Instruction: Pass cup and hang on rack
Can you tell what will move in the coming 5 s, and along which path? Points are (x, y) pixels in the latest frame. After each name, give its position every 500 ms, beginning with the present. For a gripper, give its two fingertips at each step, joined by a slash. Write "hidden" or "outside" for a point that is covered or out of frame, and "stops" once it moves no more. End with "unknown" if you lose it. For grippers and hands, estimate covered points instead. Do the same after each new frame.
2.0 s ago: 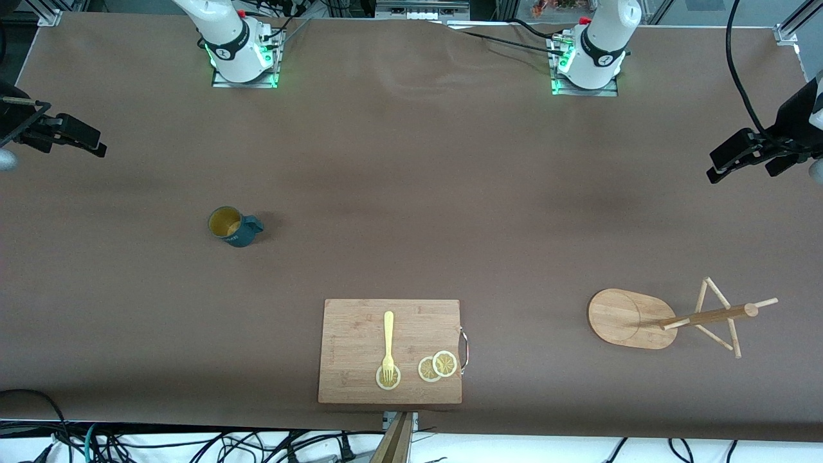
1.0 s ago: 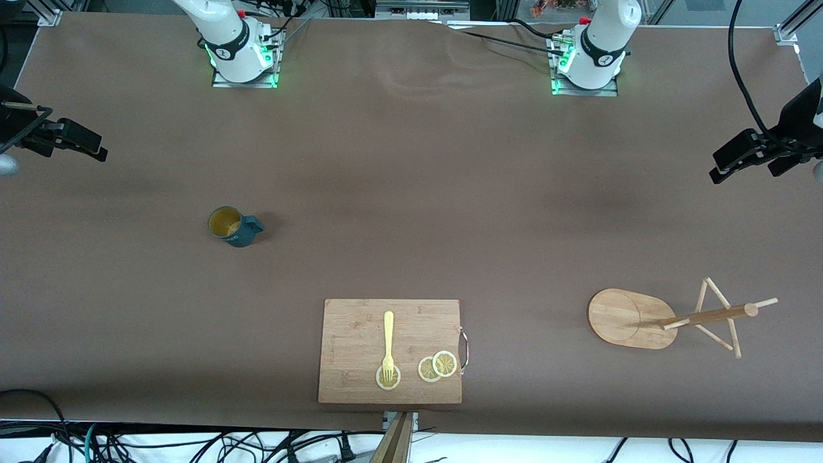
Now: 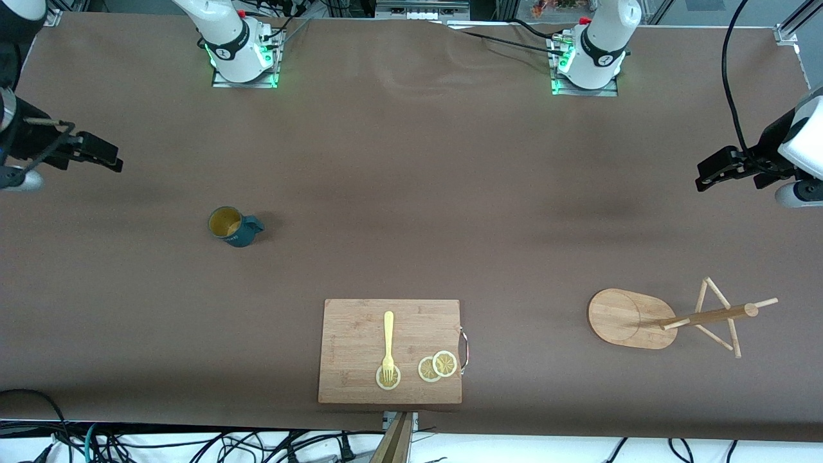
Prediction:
teal cup with yellow interior: (234, 226) (234, 226) (234, 226) (234, 226) (235, 225) (236, 224) (247, 223) (293, 221) (372, 209) (427, 205) (440, 206)
robot's left gripper: (700, 185)/(753, 183) (695, 181)/(748, 181) (688, 189)/(739, 190) (694, 190)/(746, 190) (699, 190)/(750, 190) (700, 191)/(752, 189) (701, 191)/(753, 190) (702, 192)/(753, 190) (688, 195)/(738, 195) (638, 201)/(681, 204) (571, 224)/(605, 238)
robot's right gripper: (68, 164)/(118, 167) (128, 203)/(169, 204) (179, 233)/(216, 232) (191, 221)/(226, 220) (204, 222)/(223, 222) (214, 222)/(215, 222) (206, 218)/(207, 218) (269, 217)/(271, 217) (350, 201)/(351, 201) (420, 197)/(421, 197) (416, 200)/(431, 202)

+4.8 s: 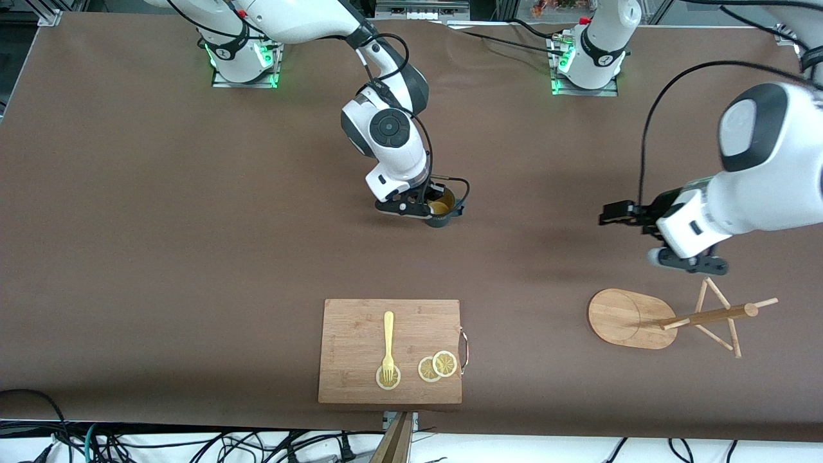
teal cup with yellow interior: (440, 206) (440, 206) (440, 206) (440, 206) (440, 206) (440, 206) (440, 206) (440, 206) (445, 210) (456, 217) (493, 212)
robot's left gripper: (601, 219)/(640, 228) (538, 212)/(565, 234) (519, 184)/(532, 219) (523, 185)/(524, 220) (511, 187)/(507, 219) (480, 185)/(477, 216) (465, 188)/(461, 219) (455, 187)/(452, 218) (450, 196)/(448, 214) (457, 211)/(457, 218) (506, 207)/(506, 214)
robot's right gripper: (420, 200)/(425, 201) (393, 194)/(425, 200) (259, 178)/(303, 182) (93, 154)/(142, 155) (58, 143)/(105, 140) (60, 152)/(105, 147) (47, 140)/(96, 137) (45, 146)/(96, 145) (38, 150)/(88, 150) stops

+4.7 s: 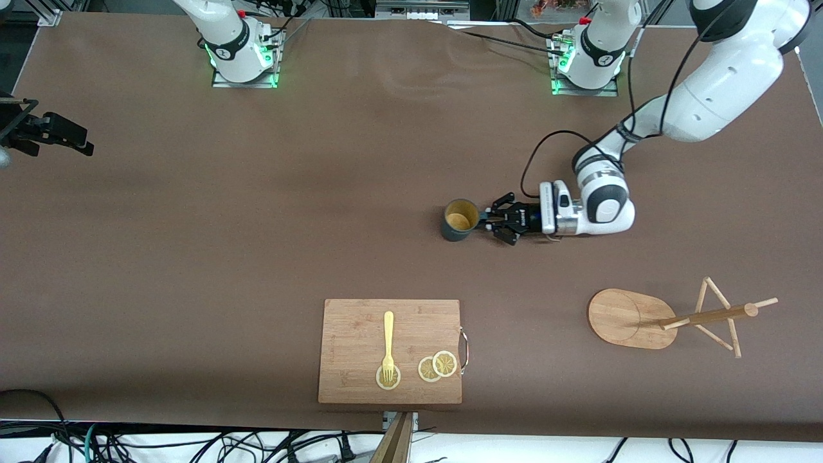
teal cup with yellow interior: (460, 220) (522, 206) (584, 192) (646, 178) (675, 199) (694, 223) (706, 249) (712, 264) (716, 273) (712, 279) (705, 282)
robot's left gripper: (476, 217)/(476, 224) (540, 193)/(540, 201) (595, 167)/(592, 175) (660, 171)/(653, 178) (695, 191)/(686, 195) (722, 219)/(710, 219) (725, 240)/(714, 240) (731, 257)/(720, 256) (737, 264)/(726, 264) (728, 269)/(718, 269) (732, 267)/(711, 268)
robot's right gripper: (40, 151)/(90, 151) (44, 153)/(94, 152) (58, 160)/(109, 157) stops

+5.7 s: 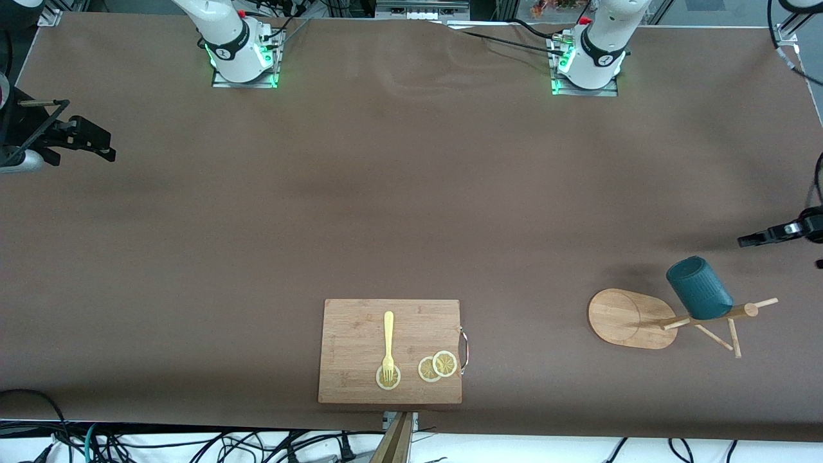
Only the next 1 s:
robot's left gripper: (771, 231)/(744, 240) (805, 172)/(808, 195) (713, 94)/(758, 116)

